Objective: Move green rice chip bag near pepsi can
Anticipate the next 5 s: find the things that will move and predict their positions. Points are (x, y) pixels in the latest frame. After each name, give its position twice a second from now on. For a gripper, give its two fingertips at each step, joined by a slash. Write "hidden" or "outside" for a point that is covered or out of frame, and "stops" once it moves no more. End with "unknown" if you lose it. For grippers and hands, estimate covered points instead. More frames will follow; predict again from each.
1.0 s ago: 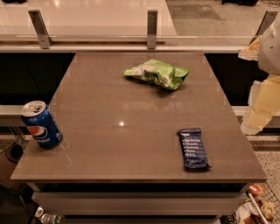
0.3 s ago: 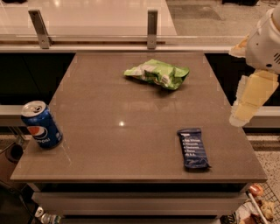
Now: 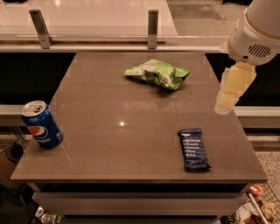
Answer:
robot gripper: (221, 111)/(221, 49) (200, 96)/(211, 46) (184, 88)/(202, 45) (170, 83)/(194, 45) (161, 80)/(185, 46) (153, 82)/(173, 52) (150, 82)/(170, 53) (148, 85)/(166, 57) (147, 86)/(162, 61) (149, 84)/(157, 71) (150, 83)/(154, 77)

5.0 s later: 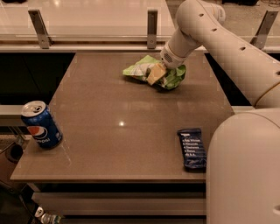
green rice chip bag: (156, 73) (157, 72) (162, 69) (163, 68) (158, 69) (151, 75) (145, 84) (138, 95) (129, 105) (117, 112) (110, 115)
robot gripper: (150, 83)/(154, 77) (152, 82)/(156, 77) (157, 80)/(160, 75) (158, 79)/(162, 74) (154, 81)/(158, 76) (147, 89)/(150, 84) (141, 99)/(145, 93) (136, 112)/(139, 105) (128, 123)/(132, 116) (117, 130)/(121, 123) (110, 133)/(115, 126)

